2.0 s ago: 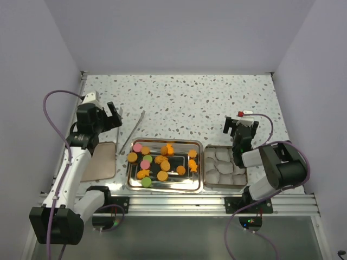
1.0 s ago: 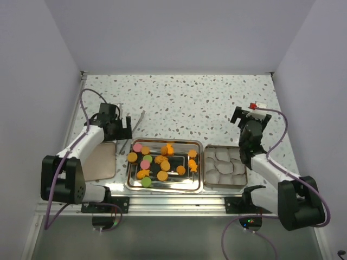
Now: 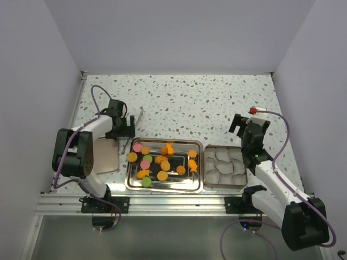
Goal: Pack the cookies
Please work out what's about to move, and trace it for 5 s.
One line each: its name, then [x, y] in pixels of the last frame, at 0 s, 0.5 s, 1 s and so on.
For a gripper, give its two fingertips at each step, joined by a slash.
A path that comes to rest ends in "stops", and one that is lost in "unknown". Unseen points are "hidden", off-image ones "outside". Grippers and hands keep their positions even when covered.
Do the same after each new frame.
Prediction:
metal tongs: [127, 128] [126, 126] [126, 125] [128, 123] [134, 119] [139, 120] [142, 122] [142, 122] [142, 121] stops
robot's left gripper: [115, 138]/[132, 136] [113, 131]/[131, 130] [116, 133]/[133, 132] [122, 131]/[131, 131] [130, 121]/[137, 121] [133, 125]/[139, 126] [139, 125]/[145, 126] [142, 125]/[147, 126] [140, 124]/[145, 125] [139, 123]/[149, 125] [138, 124]/[148, 126]
robot's right gripper: [235, 121]/[255, 125] [234, 122]/[253, 126] [234, 122]/[253, 126] [226, 114]/[244, 120] [207, 107]/[222, 113] [176, 115]/[189, 121] [153, 112]/[164, 120] [139, 113]/[151, 123] [140, 118]/[145, 122] [140, 117]/[142, 120] [138, 115]/[141, 118]

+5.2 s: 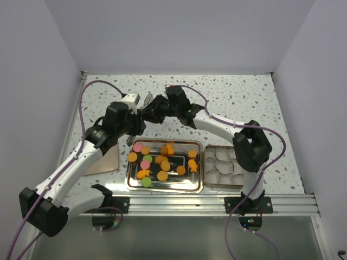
metal tongs: [140, 118] [141, 119] [141, 121] [136, 128] [134, 135] [137, 143] [141, 150] [144, 153] [147, 156] [149, 152] [151, 149]
robot's left gripper: [139, 125]/[146, 126] [139, 127]/[144, 128] [142, 125]/[145, 126] [135, 129]/[139, 129] [132, 144]/[136, 145] [135, 153]/[138, 153] [136, 156]/[142, 158] [138, 161]/[146, 163] [140, 162]/[149, 165] [145, 164]/[151, 166] [145, 158]/[151, 160]
robot's right gripper: [138, 115]/[140, 118] [139, 117]/[141, 121] [136, 115]/[142, 123] [172, 109]/[185, 118] [195, 131]/[209, 138] [204, 139]/[218, 145] [219, 148]/[234, 156] [221, 149]/[237, 157] [226, 152]/[242, 161] [230, 155]/[246, 164] [229, 155]/[246, 164]

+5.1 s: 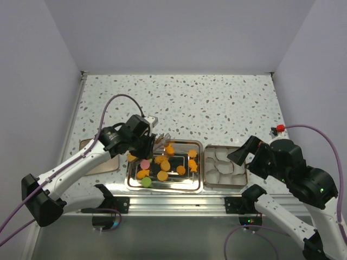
metal tongs: [152, 149] [172, 143] [190, 149] [197, 154] [197, 153] [195, 150] [177, 142] [162, 149] [160, 159] [163, 160] [164, 158]
round orange cookie: [166, 144] [188, 138] [206, 146] [211, 151] stops
robot's left gripper: [146, 154]/[152, 156] [161, 144]/[167, 146] [186, 155]/[191, 158] [191, 157]/[196, 161] [190, 156]/[197, 160] [190, 152]/[197, 157] [182, 143]/[191, 148] [150, 159]/[160, 163] [152, 165]/[161, 168] [155, 166]/[163, 170] [158, 165]/[164, 167]
robot's right gripper: [229, 155]/[246, 164] [231, 152]/[248, 161] [237, 150]/[253, 160] [239, 150]/[256, 160] [240, 151]/[256, 161] [236, 152]/[253, 161] [235, 152]/[252, 162] [230, 156]/[247, 165] [227, 156]/[244, 165] [228, 156]/[245, 165] [230, 155]/[247, 164]

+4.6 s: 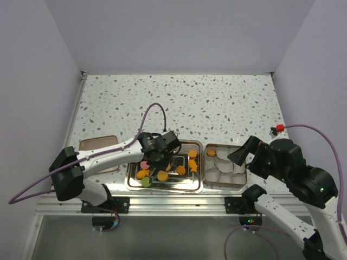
metal tongs: [163, 159] [164, 157] [175, 152] [189, 159] [194, 165] [196, 166] [192, 164] [178, 159] [171, 159] [178, 161] [181, 159]
orange fish-shaped cookie: hidden [175, 148] [189, 145] [207, 154] [212, 160] [211, 162] stops
robot's left gripper: [157, 166]/[164, 169] [158, 165]/[164, 167] [165, 152]/[171, 154] [185, 162]/[190, 166] [189, 169]/[194, 173] [189, 169]/[195, 174] [187, 168]/[194, 173] [170, 159]/[178, 164] [163, 163]/[171, 167] [170, 166]/[178, 171] [174, 165]/[180, 170]
robot's right gripper: [229, 156]/[246, 164] [229, 155]/[246, 164] [226, 151]/[243, 160] [227, 148]/[245, 157] [228, 149]/[245, 158] [229, 149]/[246, 158] [229, 151]/[246, 159] [227, 152]/[244, 160] [223, 150]/[240, 158] [222, 149]/[239, 158] [220, 148]/[237, 157]

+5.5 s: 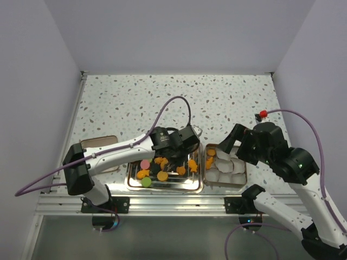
metal tongs: [182, 155] [185, 159] [186, 175] [188, 178] [190, 179] [192, 180] [184, 173] [177, 167] [183, 169] [184, 174] [184, 177]
orange flower-shaped cookie: [195, 148] [203, 151] [206, 169] [207, 173] [208, 174] stops
robot's left gripper: [176, 159]/[181, 162] [180, 162]/[184, 165] [182, 181]/[185, 185] [179, 182]/[182, 186] [181, 184]/[184, 188] [185, 182]/[191, 189] [184, 173]/[191, 178] [167, 168]/[176, 173] [176, 173]/[185, 178] [178, 178]/[186, 184] [175, 181]/[183, 186]
robot's right gripper: [219, 145]/[237, 153] [216, 150]/[234, 156] [229, 149]/[246, 158] [245, 148]/[258, 161] [240, 155]/[254, 168] [237, 159]/[254, 169] [235, 161]/[254, 168] [230, 158]/[249, 164] [227, 158]/[245, 163] stops

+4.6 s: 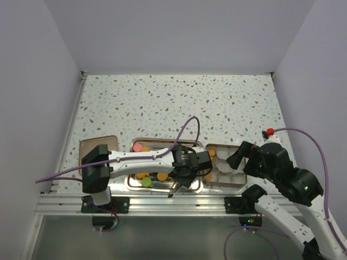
metal tongs: [184, 176] [183, 178] [186, 169] [190, 158] [203, 152] [208, 153] [211, 156] [210, 157] [207, 157] [206, 155] [204, 153]
orange fish-shaped cookie: hidden hidden hidden hidden [215, 149] [221, 149] [225, 149] [224, 150] [222, 151] stops
robot's left gripper: [177, 179]/[185, 184] [175, 182]/[183, 187] [175, 184]/[181, 188] [181, 167]/[187, 170] [198, 158]/[204, 161] [211, 160]/[216, 163] [208, 157]/[214, 161] [205, 159]/[210, 163] [201, 161]/[206, 164] [203, 161]/[209, 166] [203, 159]/[210, 163]
robot's right gripper: [228, 159]/[246, 165] [227, 158]/[245, 165] [227, 159]/[245, 165] [227, 159]/[245, 165] [230, 153]/[248, 159] [231, 151]/[250, 157] [231, 151]/[250, 157] stops

